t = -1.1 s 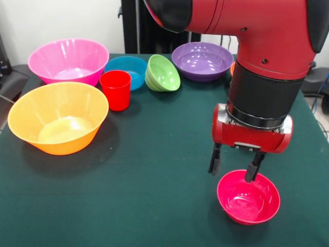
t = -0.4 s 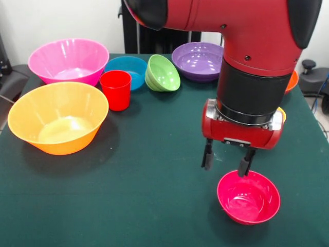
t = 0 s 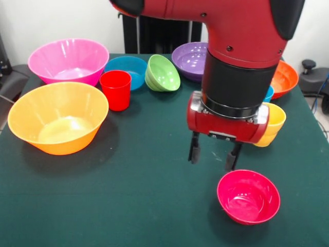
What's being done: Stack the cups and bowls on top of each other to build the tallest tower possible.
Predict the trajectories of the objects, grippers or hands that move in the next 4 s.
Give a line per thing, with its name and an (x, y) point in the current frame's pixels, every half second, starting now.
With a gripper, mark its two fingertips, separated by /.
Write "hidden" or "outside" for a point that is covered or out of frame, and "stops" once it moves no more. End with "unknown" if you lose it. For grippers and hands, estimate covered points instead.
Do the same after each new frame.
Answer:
gripper: (226, 171)/(199, 165) (211, 170)/(184, 164) (204, 158)/(179, 152) (195, 145)/(171, 139) (181, 142)/(158, 136) (180, 142)/(157, 136) (176, 137)/(152, 131) (171, 127)/(146, 120) (161, 125)/(136, 118)

